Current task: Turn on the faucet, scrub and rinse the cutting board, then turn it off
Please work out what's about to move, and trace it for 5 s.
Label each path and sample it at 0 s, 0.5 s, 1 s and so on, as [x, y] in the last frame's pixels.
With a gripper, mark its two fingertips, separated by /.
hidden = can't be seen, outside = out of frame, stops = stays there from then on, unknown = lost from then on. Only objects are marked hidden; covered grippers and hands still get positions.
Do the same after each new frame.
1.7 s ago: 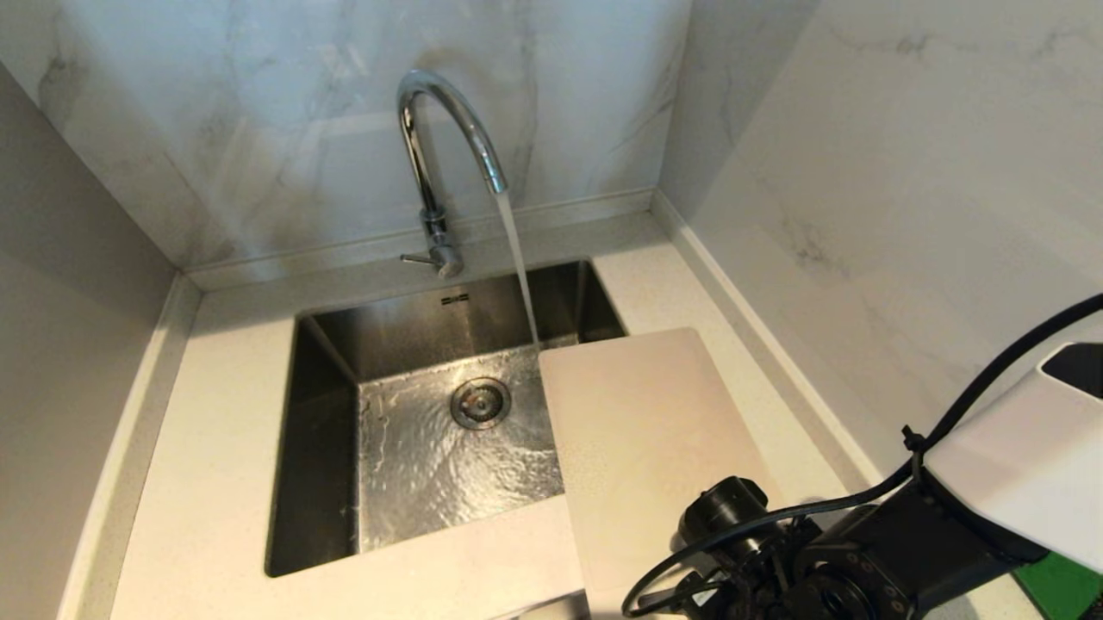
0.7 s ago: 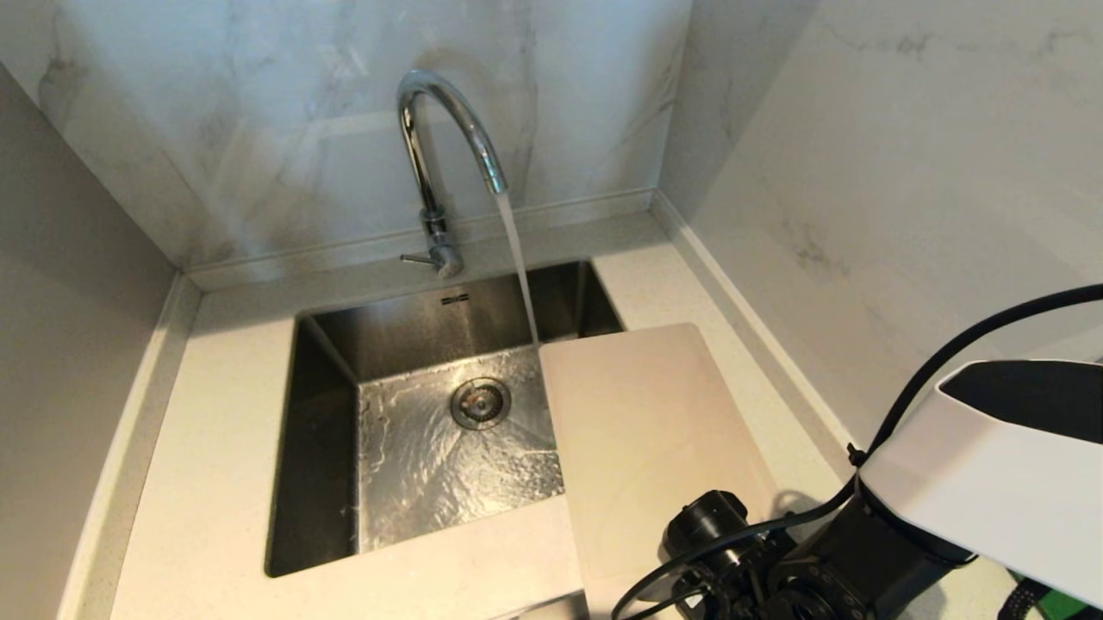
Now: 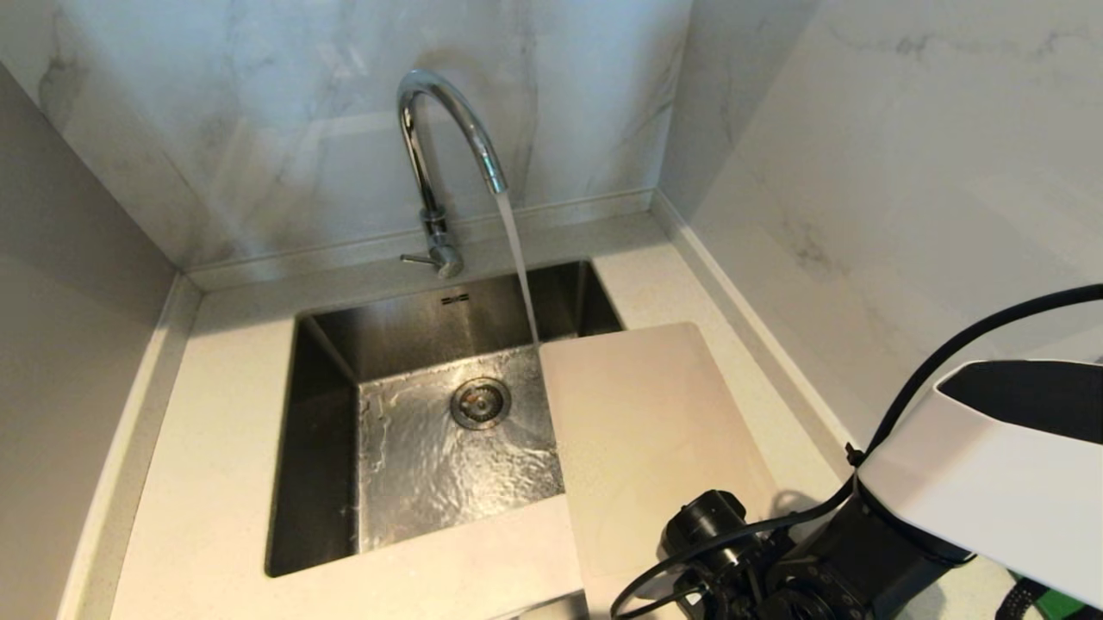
beige cutting board: [665, 487] [665, 486] [664, 486] [665, 495] [660, 502] [655, 509] [654, 518] [667, 535] [681, 540] [708, 533] [734, 517]
robot's right gripper: [688, 597]/outside [686, 596]/outside [684, 598]/outside [700, 616]/outside outside [720, 598]/[732, 612] [741, 584]/[754, 599] [760, 575]/[775, 589] [779, 556]/[792, 568] [798, 531]/[810, 542] [826, 516]/[838, 526]

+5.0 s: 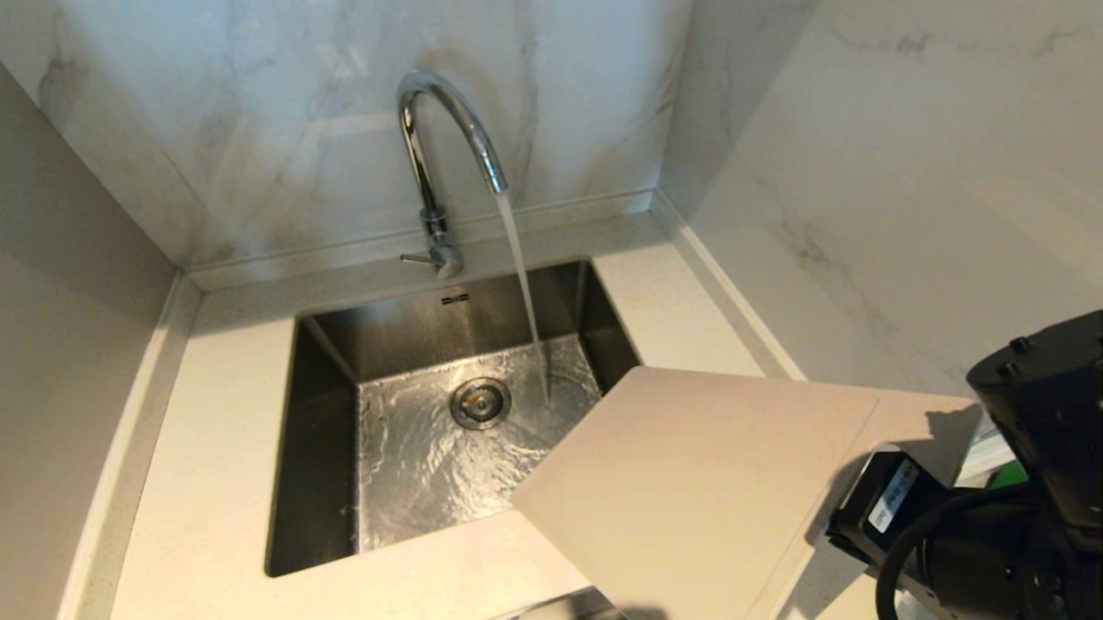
beige cutting board: [734, 517] [734, 486] [734, 456] [733, 427] [722, 425] [728, 417] [757, 415] [763, 421] [759, 404] [727, 355] [699, 326]
robot's right gripper: [826, 516]/[838, 526] [832, 486]/[843, 496] [826, 433]/[838, 442] [818, 408]/[829, 417] [783, 379]/[794, 386] [809, 376]/[821, 382] [838, 373]/[849, 378] [830, 372]/[840, 374] [819, 357]/[829, 357] [794, 305]/[803, 307] [771, 287]/[779, 288]

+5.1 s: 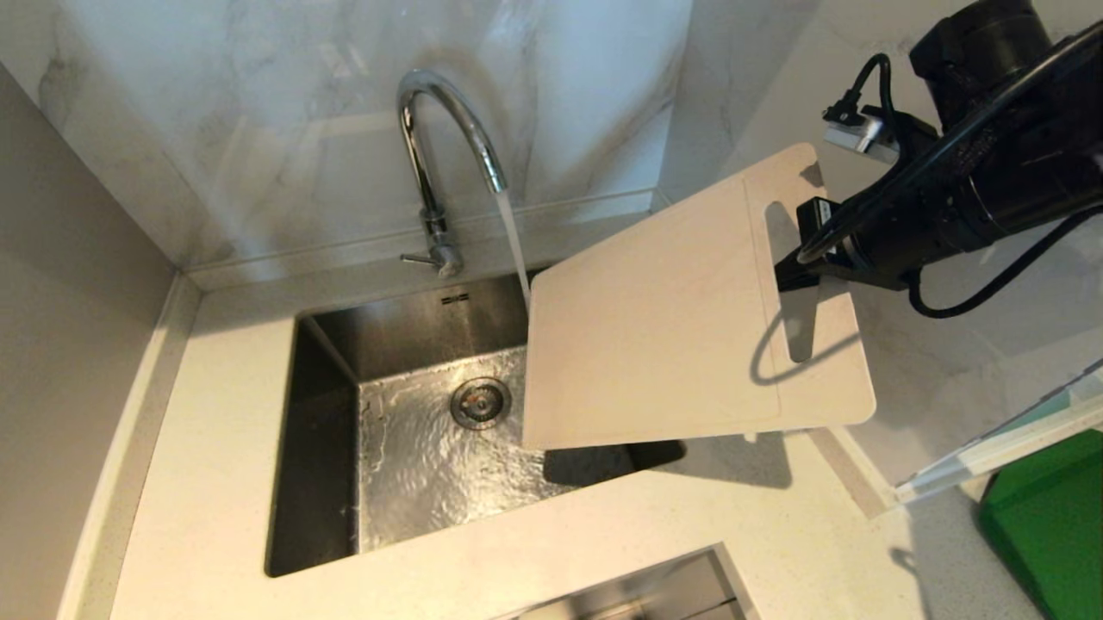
beige cutting board: [693, 320] [660, 323] [628, 327] [598, 332] [583, 347] [567, 350] [550, 346] [533, 342] [519, 333] [518, 337] [524, 353]
robot's right gripper: [765, 285]/[773, 287] [735, 277]/[743, 278] [684, 291]/[691, 293] [663, 299]/[670, 301] [643, 318]/[650, 319] [619, 325]/[626, 327] [601, 318]/[608, 319] [592, 317]/[599, 318] [577, 311]/[584, 312] [576, 308]/[583, 309] [582, 324]/[589, 325]

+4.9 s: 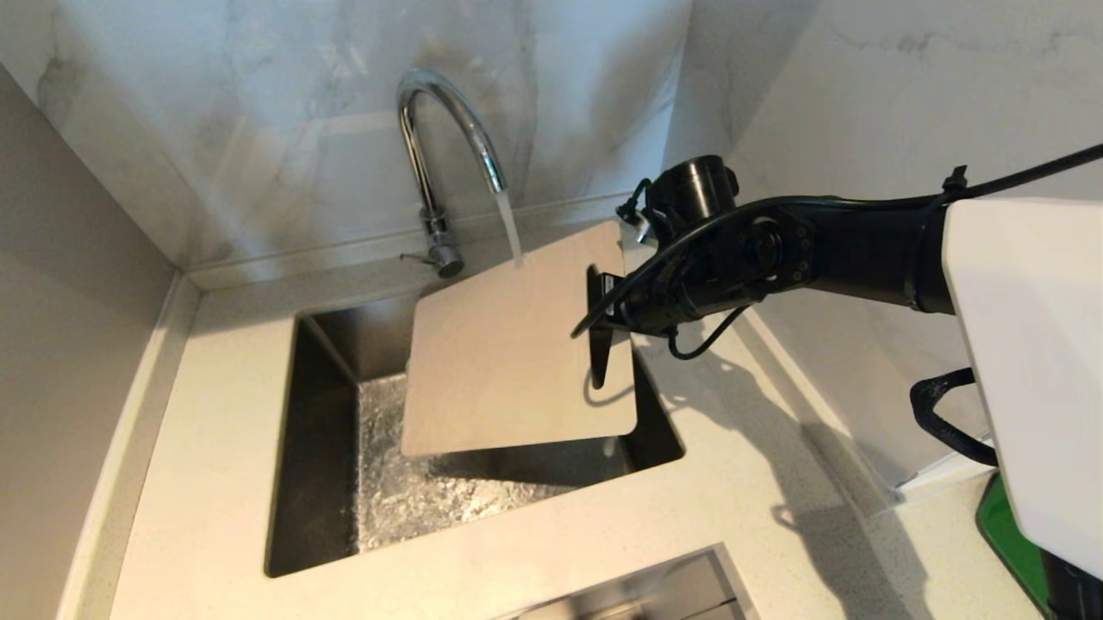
beige cutting board: [524, 350] [526, 363] [538, 386] [549, 379] [558, 382] [568, 392] [559, 405] [547, 408] stops
yellow and green sponge: hidden hidden hidden hidden hidden hidden hidden [2, 413] [80, 357] [181, 332] [268, 338]
robot's left gripper: outside outside outside outside outside outside outside outside [82, 341]/[85, 341] [182, 318]/[184, 319] [271, 324]/[273, 324]
robot's right gripper: [582, 324]/[588, 325] [586, 332]/[593, 334] [604, 350]/[611, 352] [618, 347]/[626, 350] [626, 351]/[634, 354] [637, 351]/[645, 354] [628, 358]/[636, 361] [616, 359]/[625, 362] stops

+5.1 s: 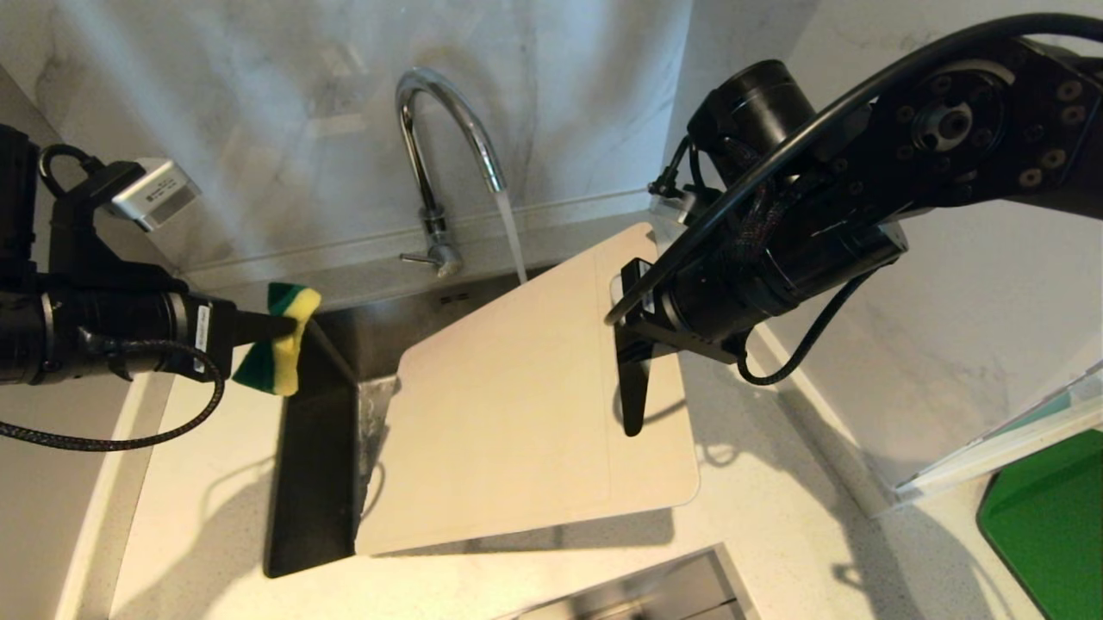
beige cutting board: [539, 406] [522, 425] [505, 444] [498, 459] [515, 467] [535, 466] [540, 456] [541, 447] [539, 445] [528, 438] [514, 422]
yellow and green sponge: [279, 339] [341, 325] [402, 311] [454, 311] [488, 339] [451, 389] [388, 435] [347, 450] [318, 398] [374, 328] [464, 333]
robot's left gripper: [280, 325]/[282, 326] [343, 320]/[345, 320] [402, 316]/[404, 316] [468, 285]/[470, 285] [500, 334]/[502, 334] [456, 393]/[457, 393] [388, 425]/[390, 425] [344, 456]/[345, 455] [309, 407]/[311, 407] [350, 293]/[352, 292] [494, 311]/[497, 311]
robot's right gripper: [609, 357]/[618, 359] [605, 359]/[614, 361] [576, 380]/[585, 381] [561, 399]/[571, 400] [561, 398]/[571, 398] [564, 381]/[573, 381] [570, 363]/[579, 364] [576, 351]/[586, 352] [587, 353]/[597, 354] [580, 353]/[589, 354] [568, 331]/[578, 332]

